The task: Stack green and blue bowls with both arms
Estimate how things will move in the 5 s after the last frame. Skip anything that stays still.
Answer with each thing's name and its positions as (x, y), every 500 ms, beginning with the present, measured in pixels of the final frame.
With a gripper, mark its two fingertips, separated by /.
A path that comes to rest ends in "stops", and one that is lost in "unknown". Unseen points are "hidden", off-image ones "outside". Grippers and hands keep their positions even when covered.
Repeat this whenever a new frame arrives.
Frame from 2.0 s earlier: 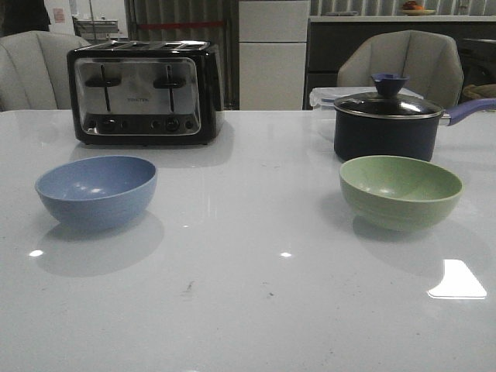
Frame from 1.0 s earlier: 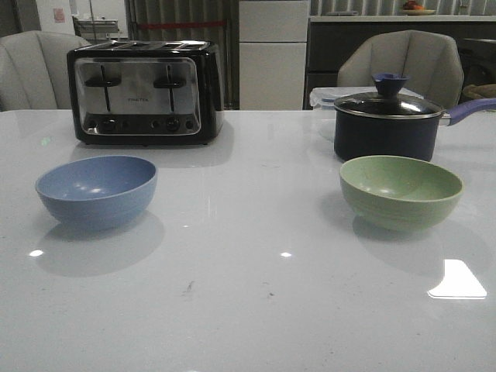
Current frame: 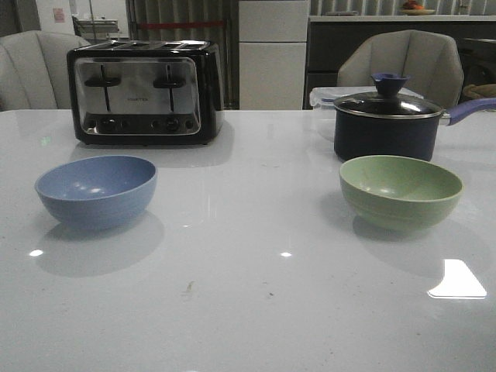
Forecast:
green bowl: (401, 193) (401, 193) (401, 193) (401, 193) (402, 190) (403, 180) (305, 198) (252, 241) (247, 245) stops
robot's right gripper: outside outside outside (478, 160)/outside (424, 192)/(463, 196) (440, 185)/(456, 186) (344, 184)/(359, 183) (291, 239)/(307, 237) (291, 170)/(322, 166) (443, 80)/(476, 73) outside

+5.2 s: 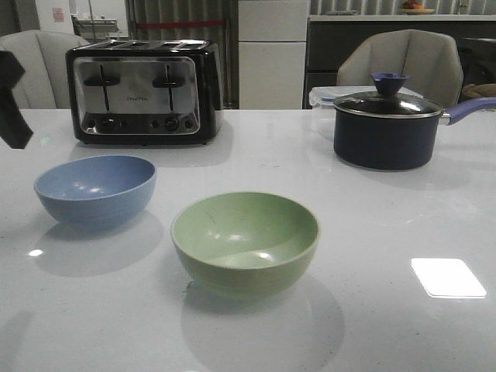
blue bowl: (96, 192) (96, 192) (97, 184) (130, 161) (213, 136) (240, 192) (245, 226) stops
robot's left gripper: outside/(15, 152) (38, 186)/(82, 189) (59, 192)/(70, 193) (65, 108)/(75, 108) (164, 99)/(175, 100) (194, 179)/(204, 181) (194, 203)/(220, 210) (153, 53)/(188, 58) outside outside outside

